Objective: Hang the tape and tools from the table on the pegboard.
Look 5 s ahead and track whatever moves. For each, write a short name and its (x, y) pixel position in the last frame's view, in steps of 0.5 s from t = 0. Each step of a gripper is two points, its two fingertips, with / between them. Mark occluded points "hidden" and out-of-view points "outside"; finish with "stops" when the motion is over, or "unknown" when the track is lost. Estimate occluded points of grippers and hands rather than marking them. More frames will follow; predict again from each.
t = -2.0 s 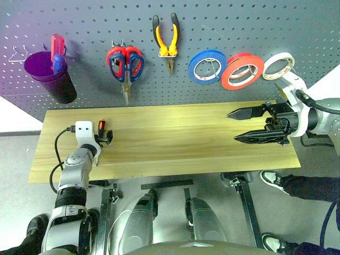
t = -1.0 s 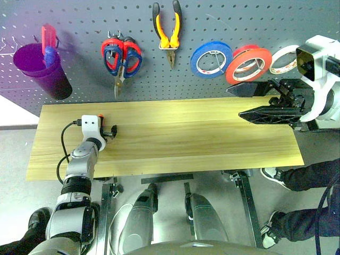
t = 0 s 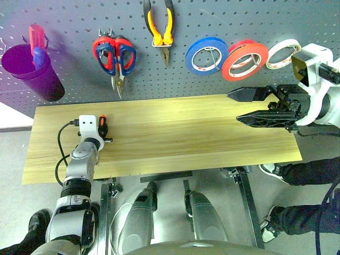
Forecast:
orange and black screwdriver: (101, 131) (101, 131) (100, 131) (99, 131) (101, 132) (101, 134) (105, 132) (106, 126) (109, 119) (96, 105) (93, 88)
left gripper: (99, 126)/(106, 125) (101, 125)/(108, 126) (98, 126)/(111, 127) (91, 131)/(110, 133) (98, 130)/(106, 131) (98, 132)/(104, 132) (103, 131)/(109, 131) (103, 124)/(109, 124) (106, 117)/(113, 117) (92, 104)/(100, 105) (88, 90)/(98, 91)
right gripper: (226, 95)/(236, 118) (225, 98)/(234, 121) (224, 100)/(232, 124) (224, 100)/(231, 124) (224, 102)/(231, 125) (223, 101)/(230, 125) (223, 97)/(229, 121) (222, 91)/(228, 115) (224, 87)/(232, 110) (235, 77)/(244, 98) (247, 73)/(255, 92)

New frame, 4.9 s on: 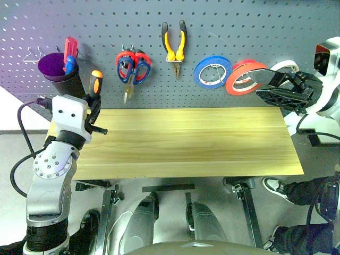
orange and black screwdriver: (94, 94) (87, 63) (72, 34) (54, 20) (50, 16) (58, 23) (64, 33) (65, 50) (58, 61) (57, 73) (57, 84)
left gripper: (89, 95)/(99, 96) (82, 68)/(92, 69) (67, 39)/(78, 40) (47, 22)/(60, 23) (43, 16)/(56, 17) (52, 23)/(63, 25) (59, 34)/(71, 36) (59, 52)/(71, 54) (48, 61)/(64, 63) (38, 65)/(64, 69) (28, 70)/(64, 75)
right gripper: (246, 73)/(255, 92) (247, 73)/(256, 91) (253, 67)/(265, 84) (247, 67)/(260, 87) (241, 71)/(254, 93) (239, 73)/(252, 95) (239, 74)/(251, 96) (240, 75)/(251, 97) (241, 76)/(251, 97) (240, 77)/(250, 98) (239, 79)/(249, 98)

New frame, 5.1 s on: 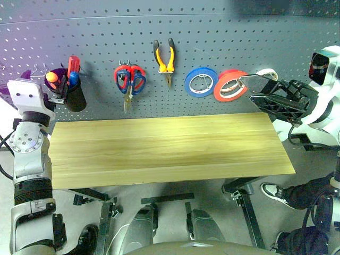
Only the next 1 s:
orange and black screwdriver: (57, 84) (65, 82) (66, 79)
left gripper: (29, 70)/(65, 76) (53, 66)/(88, 74) (52, 43)/(89, 52)

